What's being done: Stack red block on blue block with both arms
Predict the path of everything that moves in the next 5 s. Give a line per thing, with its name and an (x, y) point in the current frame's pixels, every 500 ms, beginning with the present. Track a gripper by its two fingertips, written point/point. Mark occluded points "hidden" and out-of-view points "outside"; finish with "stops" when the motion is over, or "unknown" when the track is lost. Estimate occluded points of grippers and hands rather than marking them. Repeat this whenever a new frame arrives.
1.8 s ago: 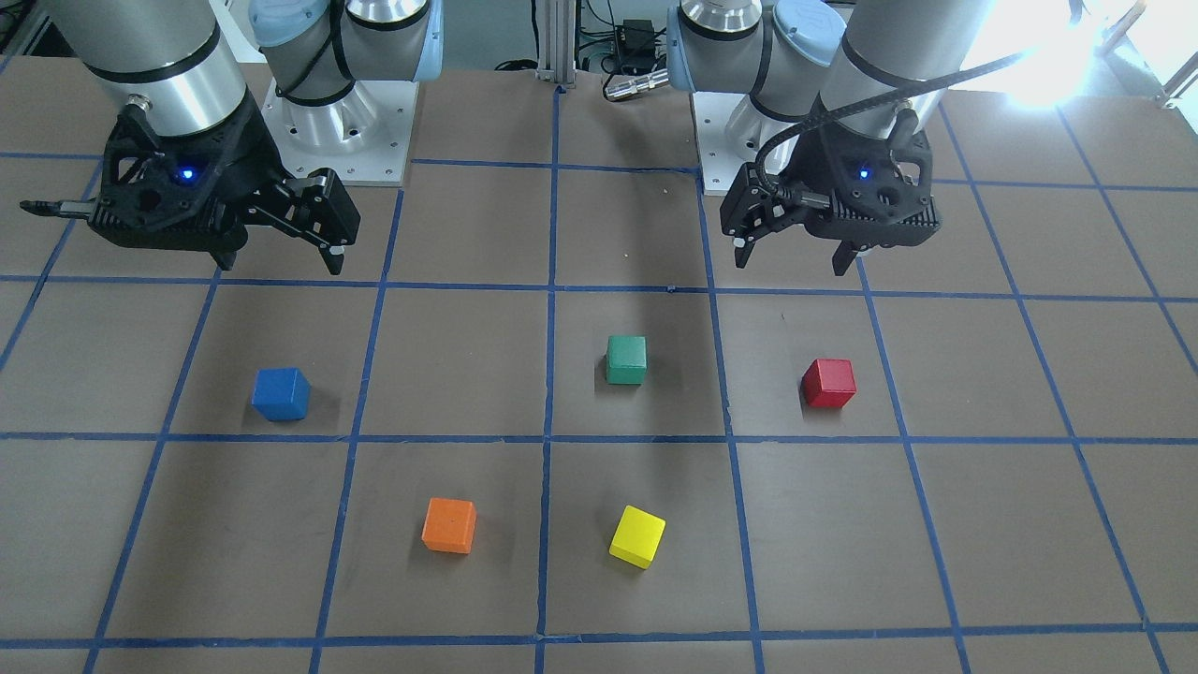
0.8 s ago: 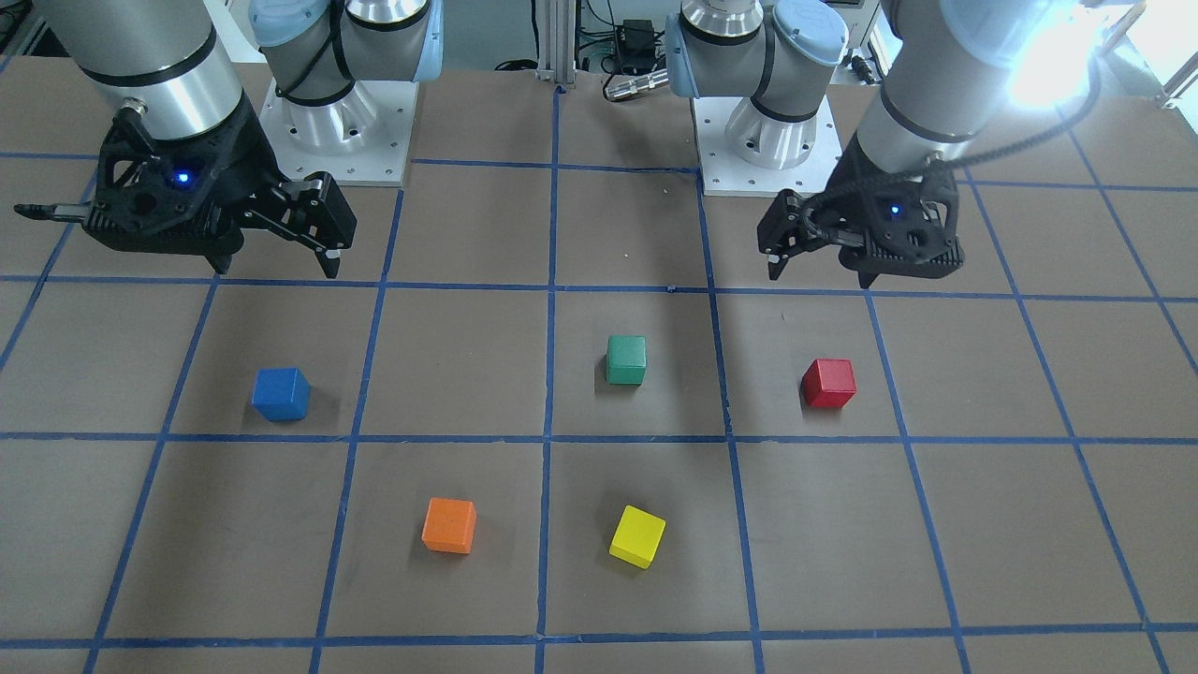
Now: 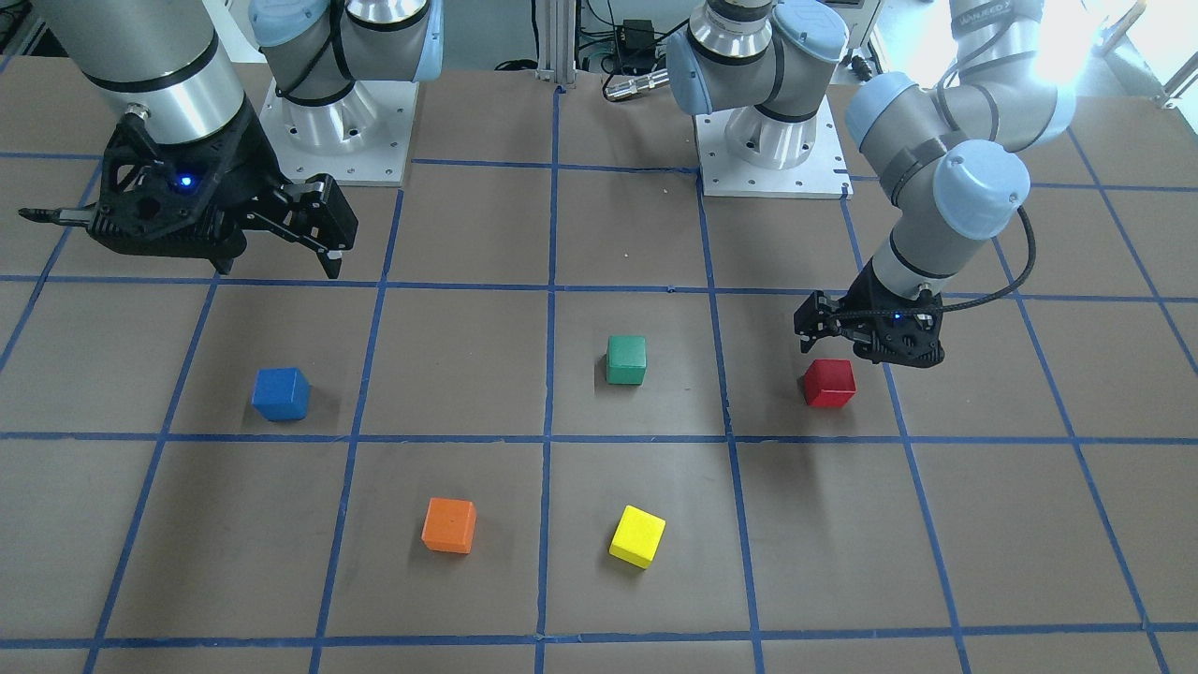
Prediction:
red block: (827, 384) (835, 386) (843, 389) (758, 399) (653, 411) (550, 415) (522, 416) (510, 416) stops
robot's left gripper: (869, 358)/(805, 348) (855, 369)/(796, 360) (856, 377)/(820, 372) (829, 390)/(789, 387) (682, 396)/(639, 391) (566, 402)/(525, 397) (537, 408)/(498, 404) (550, 388)/(485, 382) (662, 376)/(584, 373) (848, 325)/(765, 319) (931, 284)/(846, 278)
robot's right gripper: (334, 271)/(235, 268) (334, 272)/(235, 268) (334, 271)/(236, 268) (334, 270)/(235, 266) (333, 269)/(235, 265) (334, 268)/(235, 264) (335, 268)/(236, 265) (334, 269)/(236, 265) (384, 274)/(294, 269) (491, 331)/(413, 320) (534, 387)/(464, 377)

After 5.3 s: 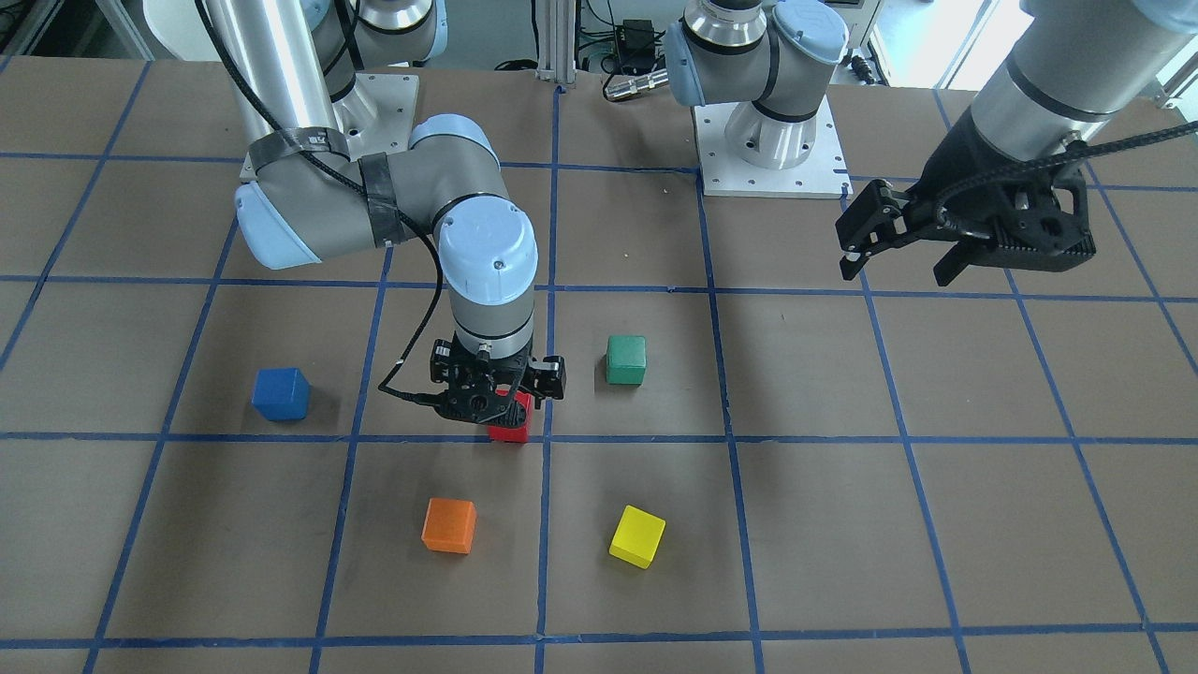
red block: (509, 416) (499, 418) (489, 420) (421, 407) (303, 382) (261, 374) stops
robot's right gripper: (537, 402)/(468, 392) (538, 411)/(471, 398) (522, 408)/(481, 400) (459, 402)/(415, 396) (306, 366)/(256, 368) (284, 369)/(237, 370) (285, 380)/(239, 380) (287, 370)/(242, 370) stops

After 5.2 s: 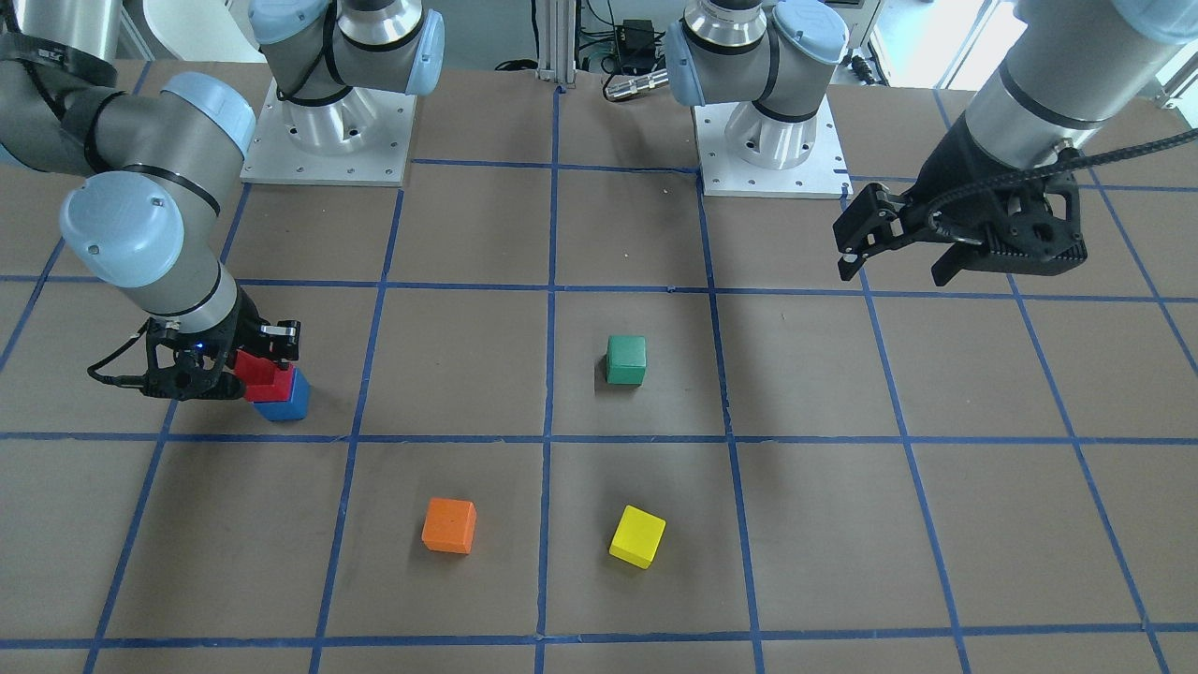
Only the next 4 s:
robot's left gripper: (931, 279)/(846, 274) (931, 279)/(846, 274) (930, 280)/(845, 275) (930, 281)/(846, 276) (909, 277)/(823, 270) (880, 265)/(790, 256) (877, 266)/(787, 259) (885, 276)/(794, 269) (886, 274)/(795, 267)
robot's right gripper: (285, 366)/(241, 365) (288, 366)/(244, 366) (292, 372)/(235, 370) (287, 369)/(209, 366) (298, 335)/(204, 333) (342, 279)/(243, 272) (344, 257)/(244, 251) (354, 258)/(255, 253) (355, 259)/(255, 254)

